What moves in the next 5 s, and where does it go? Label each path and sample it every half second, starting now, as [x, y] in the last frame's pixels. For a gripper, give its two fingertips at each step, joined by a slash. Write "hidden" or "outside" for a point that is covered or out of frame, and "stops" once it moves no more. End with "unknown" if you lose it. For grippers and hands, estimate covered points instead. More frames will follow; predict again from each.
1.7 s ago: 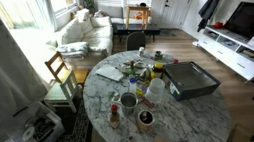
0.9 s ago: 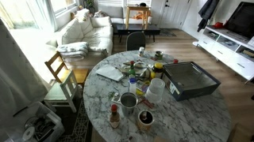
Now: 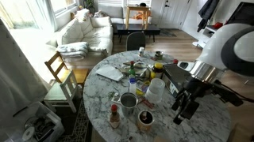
gripper: [174, 110]/[177, 122] [167, 117]/[170, 129] [165, 119]/[168, 131] [163, 130]/outside [161, 133]/outside [158, 138]/outside outside [149, 140]/outside [146, 138]/outside [144, 140]/outside outside

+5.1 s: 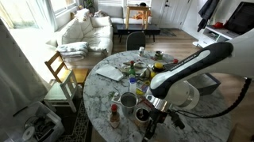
small clear plastic cup: [135, 138] [135, 138] [134, 137] [133, 137] [131, 138] [131, 137] [138, 131] [145, 124] [147, 117] [144, 114] [145, 114]
gripper: outside outside outside outside outside outside outside [156, 132]/[156, 133] [159, 122]/[159, 123] [154, 120]/[154, 121] [154, 120]/[154, 120]

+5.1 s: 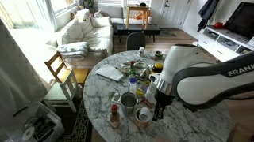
small clear plastic cup: [145, 114] [147, 110] [145, 109] [145, 108] [146, 107] [146, 108] [148, 109] [152, 112] [156, 116] [159, 118] [166, 125]
gripper: [155, 119]/[155, 120] [157, 114]/[157, 115] [154, 112]/[154, 113] [155, 110]/[155, 111] [155, 109]/[155, 110] [158, 109]/[158, 110] [157, 108]/[157, 110] [157, 108]/[157, 109] [168, 121]/[169, 122] [169, 121]/[169, 122] [178, 128]/[178, 129]

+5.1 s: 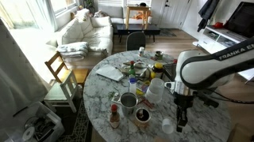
small clear plastic cup: [167, 126] [168, 133] [167, 134] [168, 135] [168, 136] [169, 134] stops
gripper: [179, 130]/[179, 130] [181, 137]/[181, 138] [179, 138]/[179, 139] [180, 139]/[181, 140] [180, 140]/[180, 140] [181, 140]/[181, 140] [180, 133]/[180, 137] [171, 120]/[171, 128] [165, 119]/[165, 132] [163, 119]/[164, 132] [159, 125]/[162, 140]

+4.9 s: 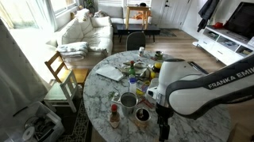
brown paper packet: [160, 140] [160, 140] [160, 140] [161, 140] [161, 138] [164, 136] [169, 134] [175, 132] [175, 131] stops
gripper: [159, 124]/[162, 140] [160, 129]/outside [160, 131]/outside [161, 137]/outside [158, 134]/[158, 139] [162, 131]/[162, 137] [171, 131]/[172, 137] [171, 129]/[172, 135] stops

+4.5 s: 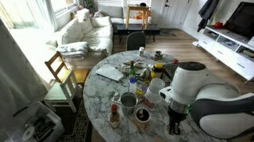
gripper: [171, 128]/[171, 133] [171, 129]/[172, 134] [171, 127]/[172, 136] [167, 120]/[169, 137] [162, 123]/[165, 140] [158, 128]/outside [158, 135]/outside [160, 139]/outside outside outside [166, 139]/outside

